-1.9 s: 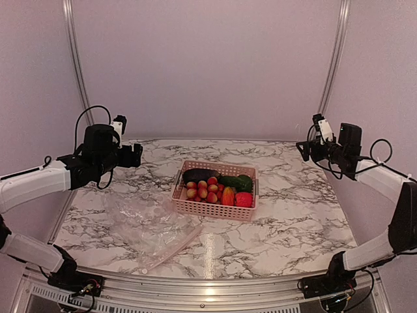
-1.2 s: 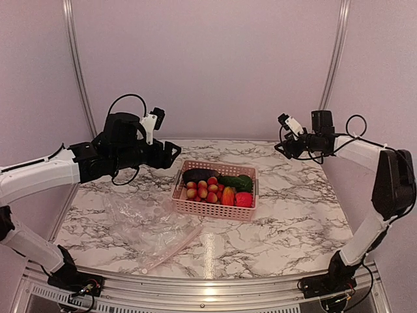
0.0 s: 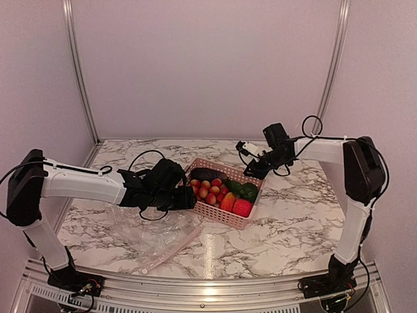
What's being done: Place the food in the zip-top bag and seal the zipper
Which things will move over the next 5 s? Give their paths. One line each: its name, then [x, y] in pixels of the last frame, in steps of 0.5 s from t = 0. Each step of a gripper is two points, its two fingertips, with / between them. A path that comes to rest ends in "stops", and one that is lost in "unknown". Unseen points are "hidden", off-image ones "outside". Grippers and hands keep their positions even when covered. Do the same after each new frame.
pink perforated basket: [223, 192] [238, 187] [245, 183] stops
clear zip-top bag: [150, 228] [150, 228] [150, 228] [150, 228] [149, 227] [147, 226] [143, 197] [151, 185] [161, 183] [168, 180] [172, 178]
green cucumber: [233, 186] [249, 183] [256, 182] stops
dark purple eggplant: [208, 175] [229, 169] [241, 166] stops
red-orange mango: [228, 202] [240, 198] [245, 194] stops
bunch of red lychees: [208, 191] [227, 184] [233, 178] stops
round red fruit: [242, 208] [253, 204] [256, 201] stops
dark green avocado: [250, 192] [263, 191] [270, 191] stops
robot's left gripper: [179, 203]/[197, 200] [202, 192]/[219, 191] [196, 167]/[215, 172] [187, 221]/[200, 236] [183, 237]/[191, 249] [175, 235]/[177, 238] [164, 188]/[164, 188] [167, 172]/[168, 172] [174, 170]/[174, 170] [169, 176]/[186, 176] [174, 173]/[194, 172]
robot's right gripper: [245, 174]/[247, 171] [254, 193]/[259, 187] [267, 180]/[272, 173] [263, 191]/[267, 181] [262, 192]/[267, 182] [263, 192]/[267, 182] [246, 165]/[251, 155] [184, 168]/[190, 157] [180, 168]/[188, 162] [181, 165]/[181, 165] [184, 162]/[184, 162]

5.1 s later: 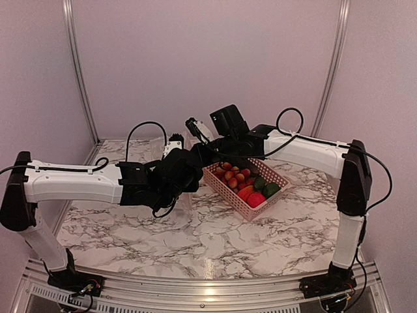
clear zip-top bag: [173, 178] [175, 179] [172, 177] [162, 172] [149, 166] [163, 174] [170, 177] [172, 175] [173, 172] [172, 168] [171, 169]
green cucumber: [257, 181] [257, 181] [257, 181] [257, 181] [257, 181] [257, 181] [253, 170] [228, 141] [206, 150] [188, 171] [174, 186]
robot's left gripper: [177, 171]/[195, 170] [171, 170]/[172, 170] [159, 162]/[159, 162] [157, 158]/[157, 158] [145, 154]/[145, 154] [173, 165]/[173, 165] [176, 168]/[176, 168] [181, 163]/[181, 163] [183, 157]/[183, 157] [181, 151]/[181, 151] [172, 157]/[172, 157]
robot's right gripper: [185, 161]/[185, 160] [191, 161]/[191, 161] [203, 166]/[207, 161] [252, 165]/[257, 154] [259, 191]/[262, 177] [254, 193]/[256, 181] [251, 164]/[252, 162] [235, 124]/[235, 122] [211, 136]/[211, 135] [184, 159]/[187, 154] [218, 127]/[222, 119]

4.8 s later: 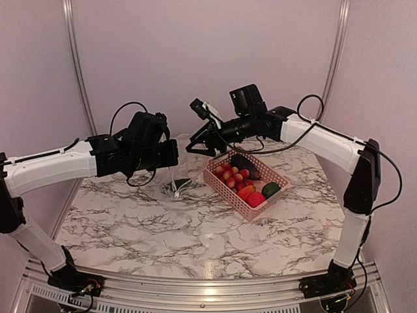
clear zip-top bag: [172, 168] [169, 170] [166, 172] [165, 173] [164, 174] [165, 174] [166, 175] [167, 175] [170, 176] [175, 175] [178, 165]
green cucumber: [177, 185] [169, 187] [161, 188] [160, 189] [159, 190] [159, 190] [160, 191] [160, 191] [162, 191] [169, 190] [171, 184]
dark purple eggplant: [244, 166] [244, 166] [244, 166] [244, 166] [244, 167] [244, 166] [242, 165] [241, 165] [229, 144] [198, 128] [191, 137]
robot's left gripper: [175, 153]/[176, 153] [169, 157]/[169, 157] [169, 159]/[169, 159] [169, 161]/[169, 161] [170, 162]/[170, 162] [170, 163]/[171, 163] [172, 164]/[172, 164] [172, 164]/[172, 164] [173, 164]/[173, 164] [180, 162]/[180, 162] [180, 144]/[180, 144]
robot's right gripper: [188, 149]/[193, 140] [242, 145]/[246, 141] [244, 160]/[249, 155] [236, 164]/[243, 158] [238, 167]/[247, 158] [240, 162]/[246, 157] [239, 164]/[248, 157] [236, 171]/[246, 162] [237, 144]/[247, 136] [206, 133]/[207, 126] [194, 137]/[191, 133]

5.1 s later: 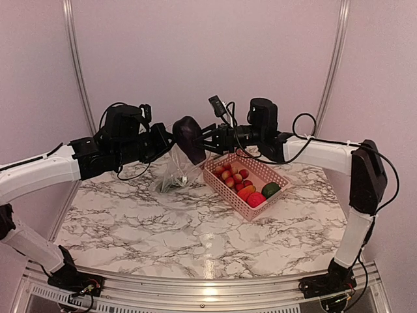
pink perforated basket: [246, 183] [246, 183] [246, 183] [246, 183] [246, 183] [246, 183] [246, 183] [247, 181] [250, 175] [262, 174] [269, 181]
clear zip-top bag: [179, 163] [166, 157] [153, 152] [160, 171] [163, 177] stops
green cucumber: [171, 183] [161, 173] [151, 163] [161, 182] [165, 188] stops
dark purple eggplant: [190, 140] [171, 153] [153, 167] [148, 185] [147, 189] stops
red-orange mango: [245, 194] [245, 194] [245, 194] [245, 194] [245, 194] [245, 194] [245, 193] [245, 190] [249, 181] [262, 180] [266, 189]
bunch of red lychees: [232, 177] [232, 177] [232, 177] [232, 177] [232, 177] [231, 176] [231, 176] [233, 172] [239, 166] [257, 164] [262, 171]
round red fruit: [256, 200] [256, 200] [256, 200] [256, 200] [256, 200] [256, 200] [256, 200] [255, 198] [258, 190] [267, 188] [274, 197]
dark green avocado: [271, 190] [271, 190] [271, 190] [271, 190] [271, 190] [271, 190] [271, 190] [272, 189] [274, 186] [283, 188] [291, 191]
robot's left gripper: [176, 139]/[176, 139] [171, 149]/[171, 149] [142, 132]/[143, 132] [160, 158]/[160, 158] [168, 163]/[168, 163] [166, 162]/[167, 162] [165, 162]/[165, 162] [165, 163]/[165, 163] stops
robot's right gripper: [194, 142]/[193, 137] [197, 130]/[202, 120] [227, 130]/[235, 122] [244, 167]/[249, 160] [249, 186]/[250, 178] [248, 201]/[246, 188] [245, 201]/[243, 186] [245, 197]/[244, 186] [247, 187]/[246, 178] [257, 180]/[256, 171] [266, 192]/[263, 180]

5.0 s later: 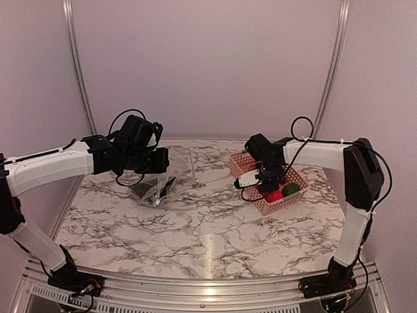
clear zip-top bag: [164, 178] [164, 181] [164, 181] [165, 181] [170, 172] [176, 166] [177, 166] [177, 166] [171, 149] [165, 129] [168, 149]
green cucumber: [166, 188] [166, 191] [166, 191] [166, 191] [171, 184] [175, 176] [178, 175] [179, 176] [175, 157] [169, 133] [169, 161]
dark purple eggplant: [147, 190] [149, 190] [149, 190] [149, 190] [154, 189] [165, 187] [167, 187] [168, 187] [164, 167] [159, 142] [157, 167]
red-orange mango: [266, 189] [268, 189] [265, 178] [253, 155] [217, 120] [193, 130] [183, 154] [175, 180] [167, 170] [158, 151] [158, 174]
robot's left gripper: [168, 164]/[168, 164] [168, 167]/[168, 167] [168, 167]/[168, 167] [168, 166]/[169, 166] [173, 156]/[173, 156] [174, 145]/[174, 145] [174, 138]/[174, 138] [176, 142]/[176, 142] [176, 142]/[176, 142] [154, 108]/[154, 108] [162, 132]/[162, 132]
robot's right gripper: [265, 191]/[263, 180] [268, 193]/[266, 178] [266, 183]/[266, 174] [255, 161]/[257, 153] [223, 119]/[224, 113] [195, 133]/[196, 128] [187, 142]/[192, 131] [195, 169]/[193, 151] [190, 160]/[190, 158] [192, 152]/[192, 152] [210, 145]/[210, 132]

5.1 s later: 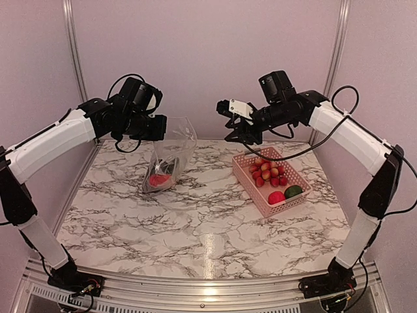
clear zip-top bag: [170, 155] [171, 159] [170, 160] [168, 161] [168, 163] [169, 162] [171, 163] [176, 165] [183, 164] [195, 163] [205, 159]
green cucumber: [169, 169] [169, 171] [169, 171] [170, 170] [171, 171] [171, 170] [172, 171] [175, 173] [179, 173] [190, 172] [200, 170]
dark purple eggplant: [157, 175] [157, 174] [157, 174] [157, 173] [157, 173] [157, 173] [157, 173] [158, 174] [161, 175] [174, 174] [194, 171]
red-orange mango: [160, 181] [160, 185] [160, 185] [158, 186] [157, 186] [157, 186] [161, 186] [164, 187] [169, 187] [184, 186] [201, 179]
bunch of red lychees: [268, 172] [268, 172] [268, 172] [268, 173] [267, 176] [268, 170] [265, 141] [251, 123] [224, 122] [210, 123] [207, 142]
robot's left gripper: [163, 132]/[163, 132] [162, 139]/[163, 139] [162, 141]/[162, 141] [159, 143]/[159, 143] [160, 146]/[161, 146] [162, 144]/[163, 144] [167, 143]/[168, 143] [177, 146]/[177, 146] [188, 145]/[188, 145] [200, 137]/[200, 137] [198, 128]/[198, 128]
robot's right gripper: [225, 140]/[227, 128] [264, 147]/[267, 141] [274, 163]/[276, 158] [261, 168]/[271, 157] [263, 173]/[270, 167] [268, 156]/[273, 152] [266, 125]/[271, 121] [240, 88]/[243, 83] [215, 84]/[216, 79] [203, 81]/[202, 77] [197, 117]/[197, 112]

